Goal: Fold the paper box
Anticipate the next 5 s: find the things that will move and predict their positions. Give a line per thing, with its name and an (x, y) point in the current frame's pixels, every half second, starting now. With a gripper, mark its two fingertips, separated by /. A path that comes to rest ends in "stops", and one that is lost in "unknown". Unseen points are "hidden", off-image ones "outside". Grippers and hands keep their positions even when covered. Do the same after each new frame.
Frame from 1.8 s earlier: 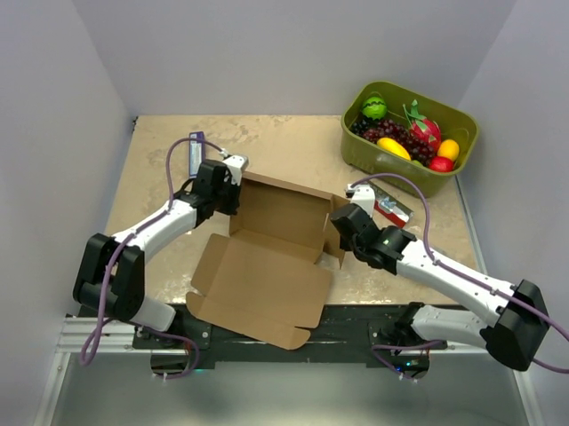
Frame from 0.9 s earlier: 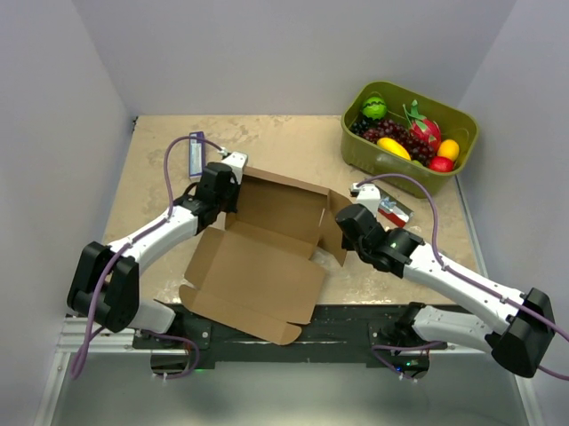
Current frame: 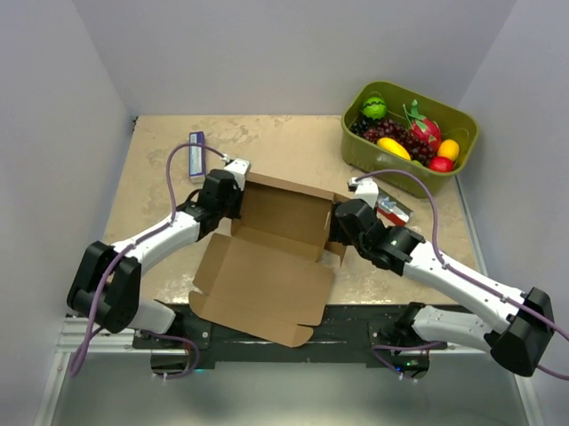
brown cardboard box: (271, 252) (278, 230) (279, 231) stops
robot's left gripper: (237, 202)/(237, 202) (232, 186)/(232, 186) (232, 188)/(240, 189) (223, 190)/(249, 194) (206, 181)/(234, 183) (223, 177)/(241, 177) (225, 172)/(235, 172) (229, 177)/(235, 177) (230, 182)/(235, 181) stops
robot's right gripper: (332, 225)/(353, 225) (311, 194)/(340, 196) (301, 191)/(329, 192) (300, 189)/(329, 190) (280, 170)/(307, 169) (273, 179)/(294, 176) (274, 171)/(292, 169) (277, 180)/(291, 179) (278, 182)/(292, 181) (280, 183)/(294, 182) (279, 185)/(300, 183)

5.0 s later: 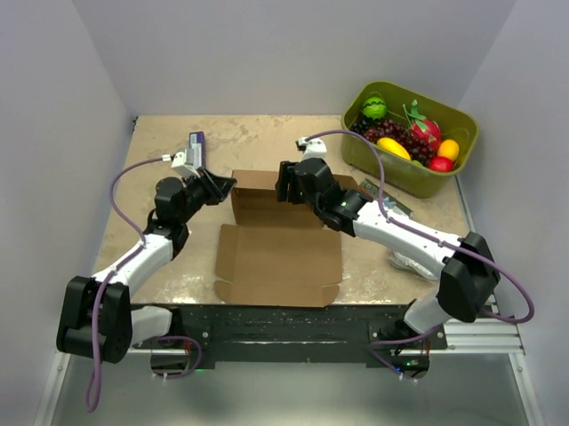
robot's right gripper: (278, 184)/(298, 182) (315, 166)/(340, 169) (313, 186)/(334, 191) (307, 183)/(321, 191) (310, 181)/(316, 187) (314, 182)/(315, 184) (316, 176)/(322, 186) (322, 209)/(335, 212) (330, 215)/(335, 216) (325, 210)/(329, 211) (316, 206)/(320, 206)

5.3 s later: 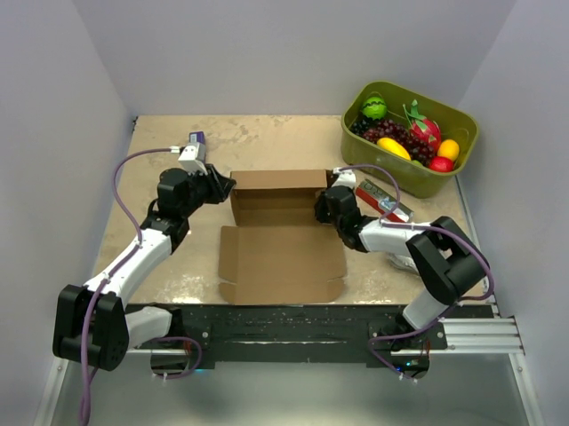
robot's right gripper: (315, 206)/(318, 206) (312, 213)/(324, 215) (327, 212)/(335, 213) (328, 213)/(330, 213) (316, 208)/(318, 208) (315, 206)/(316, 206) (316, 211)/(331, 213) (338, 183)/(363, 186) (342, 199)/(367, 202) (352, 175)/(374, 181) (337, 182)/(357, 181)

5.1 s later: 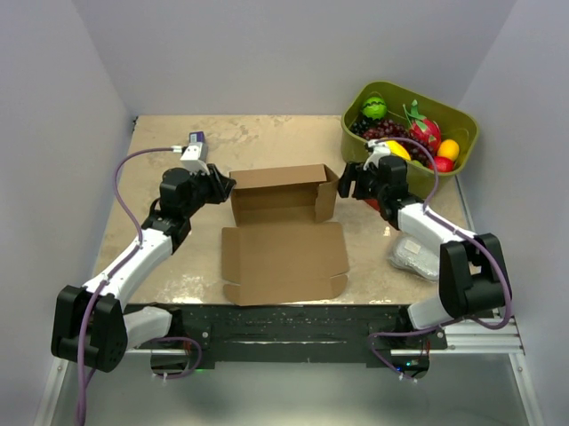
brown cardboard box: (284, 233) (284, 233) (284, 233) (284, 232) (287, 228) (288, 225) (289, 226) (293, 228) (283, 210) (279, 226) (280, 249)
robot's left gripper: (229, 183)/(235, 183) (229, 183)/(235, 183) (230, 183)/(236, 183) (230, 183)/(236, 183) (230, 182)/(236, 182) (230, 182)/(235, 183) (235, 184)/(240, 185) (240, 187)/(246, 188) (243, 202)/(253, 205) (210, 194)/(235, 198) (206, 209)/(232, 210)
robot's right gripper: (336, 184)/(355, 183) (328, 196)/(344, 192) (322, 200)/(337, 193) (310, 199)/(323, 192) (304, 189)/(320, 181) (313, 178)/(317, 176) (317, 178)/(321, 177) (325, 180)/(329, 180) (335, 180)/(338, 180) (325, 191)/(327, 191) (315, 199)/(317, 199)

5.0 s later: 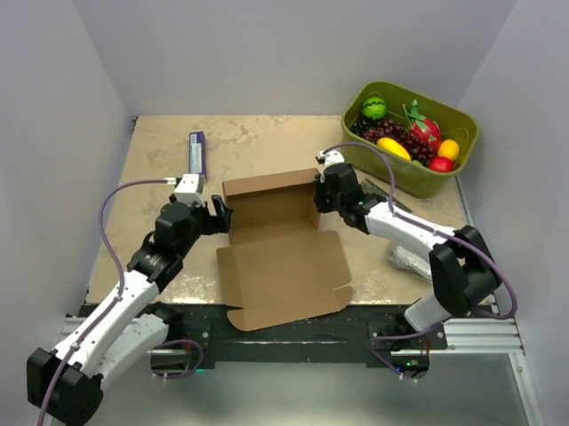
brown cardboard box: (280, 248) (277, 250) (279, 251) (281, 249) (280, 244) (279, 240) (279, 240) (279, 240) (279, 238) (284, 217) (291, 193)
robot's left gripper: (205, 207)/(231, 208) (220, 216)/(227, 216) (222, 219)/(225, 219) (225, 218)/(228, 218) (224, 218)/(227, 218) (217, 210)/(241, 212) (225, 177)/(251, 192) (256, 175)/(274, 199) (264, 175)/(274, 192) (245, 161)/(248, 163) (227, 187)/(229, 188)
robot's right gripper: (316, 199)/(317, 199) (313, 201)/(315, 200) (310, 203)/(316, 202) (314, 202)/(315, 202) (315, 198)/(315, 198) (315, 205)/(330, 203) (306, 202)/(333, 197) (318, 205)/(348, 200) (334, 193)/(365, 190) stops

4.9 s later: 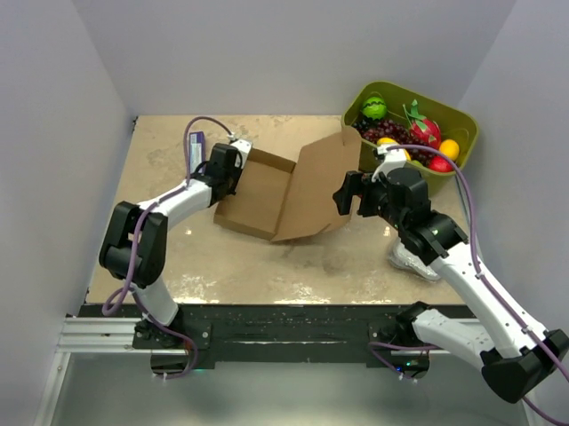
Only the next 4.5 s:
brown cardboard box: (290, 191) (294, 205) (297, 221) (299, 231) stops
silver foil packet: (418, 257) (418, 257) (418, 257) (418, 257) (417, 257) (419, 259) (433, 203) (339, 140) (298, 183) (275, 233)
robot's left gripper: (227, 181)/(228, 181) (233, 215)/(237, 216) (241, 229)/(245, 230) (239, 222)/(248, 225) (224, 205)/(247, 213) (221, 205)/(245, 213) (220, 202)/(244, 210) (204, 161)/(233, 168) (159, 165)/(190, 162) (163, 164)/(193, 162)
robot's right gripper: (335, 194)/(366, 191) (346, 189)/(377, 191) (388, 158)/(421, 168) (416, 196)/(446, 216) (400, 230)/(428, 244) (410, 239)/(412, 239) (437, 182)/(437, 182) (340, 107)/(341, 107) (253, 174)/(254, 173) (257, 222)/(257, 222)

